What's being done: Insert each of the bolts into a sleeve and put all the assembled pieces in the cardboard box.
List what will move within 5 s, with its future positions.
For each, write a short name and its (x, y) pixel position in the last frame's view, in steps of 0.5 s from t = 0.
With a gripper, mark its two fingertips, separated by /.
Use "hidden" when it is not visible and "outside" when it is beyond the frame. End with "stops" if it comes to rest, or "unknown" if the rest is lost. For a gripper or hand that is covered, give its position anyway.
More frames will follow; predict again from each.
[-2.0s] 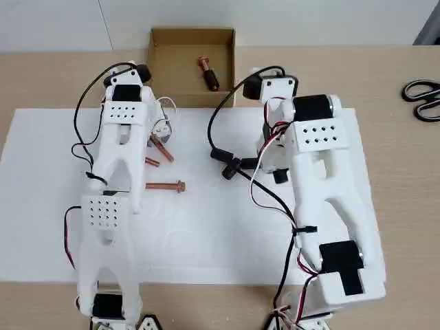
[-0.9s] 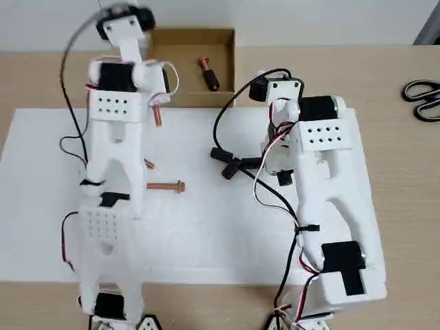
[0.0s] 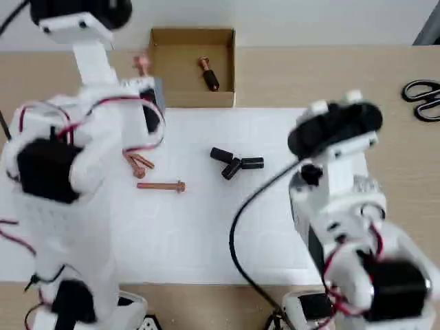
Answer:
copper bolt: (145, 78) (171, 88) (179, 97) (172, 106) (191, 120) (215, 132) (221, 143) (222, 148) (223, 151) (223, 155) (223, 161)
black sleeve: (311, 175) (284, 183) (264, 188) (252, 192) (238, 180) (237, 174) (235, 176) (235, 177) (235, 177) (233, 178) (230, 180)
left gripper: (139, 80)/(154, 78) (165, 89)/(180, 88) (173, 97)/(189, 97) (165, 105)/(181, 105) (185, 117)/(200, 118) (208, 127)/(223, 130) (216, 139)/(230, 141) (217, 144)/(231, 146) (217, 146)/(232, 149) (218, 150)/(232, 153) (217, 155)/(232, 159)
right gripper: (298, 175)/(321, 170) (273, 181)/(293, 176) (254, 186)/(273, 181) (242, 191)/(260, 184) (227, 178)/(245, 172) (227, 174)/(243, 168) (226, 178)/(242, 171) (225, 180)/(241, 173) (225, 180)/(241, 173) (224, 181)/(239, 174) (221, 182)/(237, 174)

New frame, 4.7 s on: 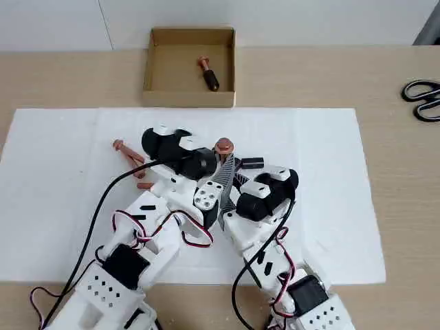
copper bolt: (223, 157) (223, 164) (223, 172) (224, 181) (225, 181) (239, 172) (249, 117) (231, 58) (223, 63) (216, 68) (215, 76)
black sleeve: (232, 179) (229, 181) (225, 183) (224, 185) (225, 185) (238, 176) (249, 121) (234, 60) hidden hidden (217, 84)
left gripper: (218, 151)/(232, 155) (217, 159)/(231, 163) (216, 167)/(231, 171) (209, 172)/(232, 179) (167, 158)/(209, 171) (94, 167)/(139, 166) (65, 180)/(107, 175) stops
right gripper: (223, 181)/(239, 174) (219, 183)/(236, 174) (216, 184)/(234, 175) (215, 184)/(234, 174) (215, 183)/(234, 174) (228, 173)/(247, 166) (240, 118)/(257, 113) (223, 58)/(238, 54) (217, 60)/(231, 56) (210, 62)/(224, 58) (212, 55)/(230, 50)

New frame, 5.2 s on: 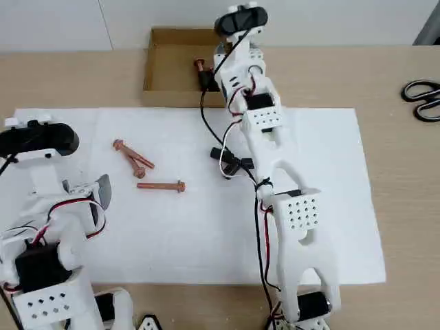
right gripper: (216, 49)/(236, 44) (236, 50)/(258, 47) (247, 68)/(271, 66) (253, 84)/(278, 82) (245, 133)/(267, 129) (219, 149)/(240, 143) (213, 150)/(233, 142) (213, 152)/(233, 144) (214, 155)/(234, 147) (215, 160)/(235, 153) (217, 164)/(237, 157)

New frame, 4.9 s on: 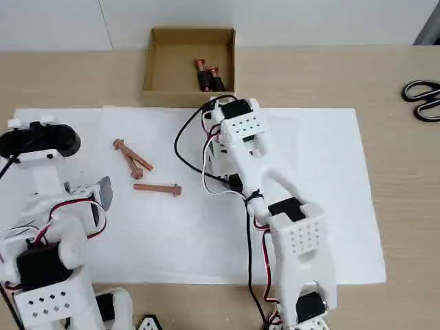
left gripper: (67, 182)/(108, 177) (67, 182)/(108, 177) (67, 182)/(108, 177) (67, 182)/(108, 177) (67, 182)/(108, 177) (67, 182)/(108, 177) (67, 182)/(108, 177) (67, 182)/(108, 177) (67, 182)/(108, 177) (65, 176)/(106, 171) (93, 153)/(131, 148)
right gripper: (217, 164)/(236, 157) (219, 165)/(239, 159) (221, 167)/(241, 161) (223, 169)/(243, 163) (225, 171)/(244, 164) (229, 172)/(245, 165) (231, 171)/(245, 166) (229, 171)/(243, 166) (229, 171)/(242, 166) (230, 165)/(242, 160) (230, 159)/(243, 154)

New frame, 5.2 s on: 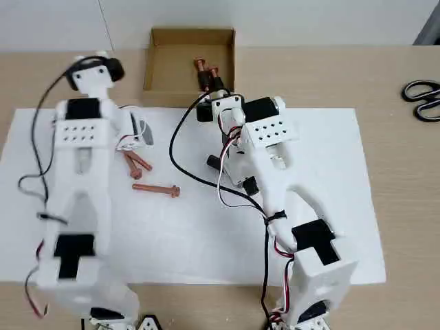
copper bolt: (133, 155) (134, 154) (134, 153) (129, 156) (132, 169) (137, 185) (139, 199) (138, 207) (139, 208) (139, 206) (138, 203)
left gripper: (111, 140)/(148, 136) (116, 147)/(143, 141) (119, 153)/(138, 146) (122, 153)/(132, 149) (127, 163)/(136, 161) (133, 176)/(142, 176) (135, 190)/(144, 191) (135, 195)/(145, 196) (134, 195)/(151, 198) (135, 193)/(148, 195) (135, 190)/(145, 192)

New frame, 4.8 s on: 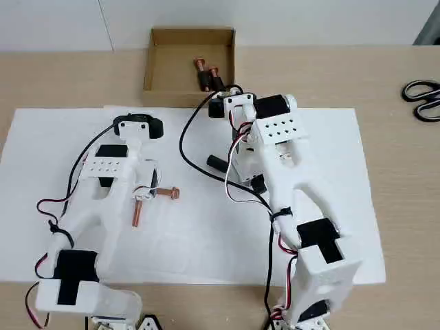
copper bolt: (139, 204) (137, 201) (124, 188) (114, 158) (123, 136) (150, 133) (164, 144) (188, 154) (203, 164) (211, 170) (213, 173)
black sleeve: hidden hidden hidden hidden (272, 167) (258, 183) (241, 189) (223, 198) stops
left gripper: (135, 191)/(145, 193) (134, 188)/(144, 190) (119, 177)/(130, 178) (107, 155)/(123, 153) (115, 136)/(132, 134) (142, 132)/(159, 130) (156, 140)/(173, 139) (181, 148)/(197, 148) (197, 158)/(213, 159) (204, 164)/(220, 166) (206, 168)/(222, 170)
right gripper: (237, 157)/(250, 153) (237, 157)/(250, 153) (245, 138)/(260, 133) (257, 150)/(276, 144) (261, 165)/(281, 159) (248, 181)/(267, 174) (231, 188)/(250, 181) (212, 198)/(231, 190) stops

